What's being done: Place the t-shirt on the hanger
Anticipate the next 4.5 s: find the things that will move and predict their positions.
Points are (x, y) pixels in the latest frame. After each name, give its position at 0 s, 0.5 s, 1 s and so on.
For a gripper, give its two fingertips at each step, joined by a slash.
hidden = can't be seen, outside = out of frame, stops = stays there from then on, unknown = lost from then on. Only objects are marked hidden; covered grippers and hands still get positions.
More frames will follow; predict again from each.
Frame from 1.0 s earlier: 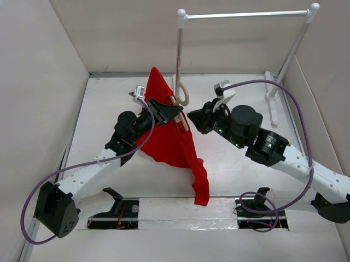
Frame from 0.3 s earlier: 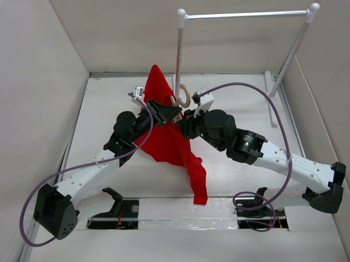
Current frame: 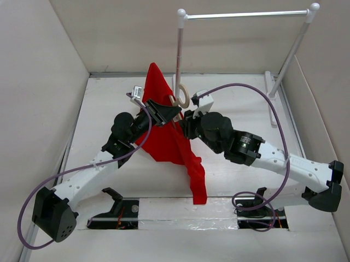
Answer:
red t-shirt: (168, 134) (170, 132) (177, 127) (212, 107) (234, 95) (244, 84) (250, 74) (250, 76) stops
beige hanger: (172, 105) (176, 104) (191, 100) (235, 71) (261, 53) (271, 41) (277, 34) (274, 37) stops
robot's left gripper: (179, 108)/(180, 107) (178, 108)/(180, 107) (170, 106)/(175, 107) (146, 114)/(153, 116) (113, 129)/(122, 131) (116, 134)/(126, 134) (116, 133)/(126, 133) (117, 133)/(127, 133) (118, 133)/(128, 133) (121, 127)/(134, 128)
robot's right gripper: (180, 120)/(183, 119) (180, 120)/(180, 120) (197, 114)/(197, 114) (245, 81)/(245, 81) (260, 61)/(260, 61) (271, 45)/(271, 45) (273, 45)/(273, 45) (272, 48)/(272, 48) (267, 44)/(285, 51) (259, 71)/(275, 72)

